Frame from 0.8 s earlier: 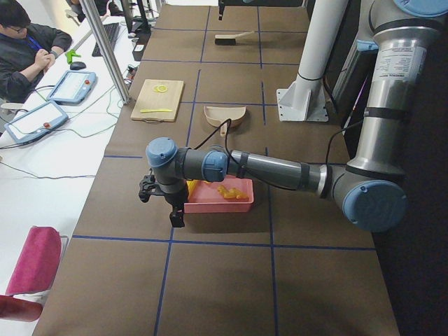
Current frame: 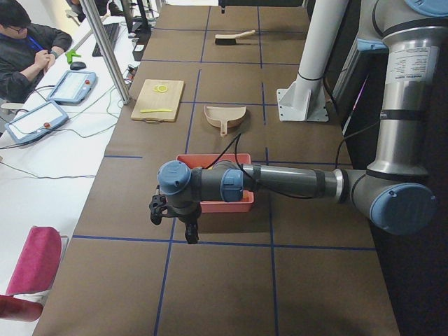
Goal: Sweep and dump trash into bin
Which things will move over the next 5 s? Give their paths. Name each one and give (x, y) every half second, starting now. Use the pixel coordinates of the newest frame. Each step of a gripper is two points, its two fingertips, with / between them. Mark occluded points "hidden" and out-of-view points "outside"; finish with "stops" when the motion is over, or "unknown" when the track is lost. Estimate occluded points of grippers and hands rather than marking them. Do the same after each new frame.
robot's right gripper: (224, 14)/(224, 10) (225, 8)/(226, 4) (226, 5)/(227, 1) outside stops

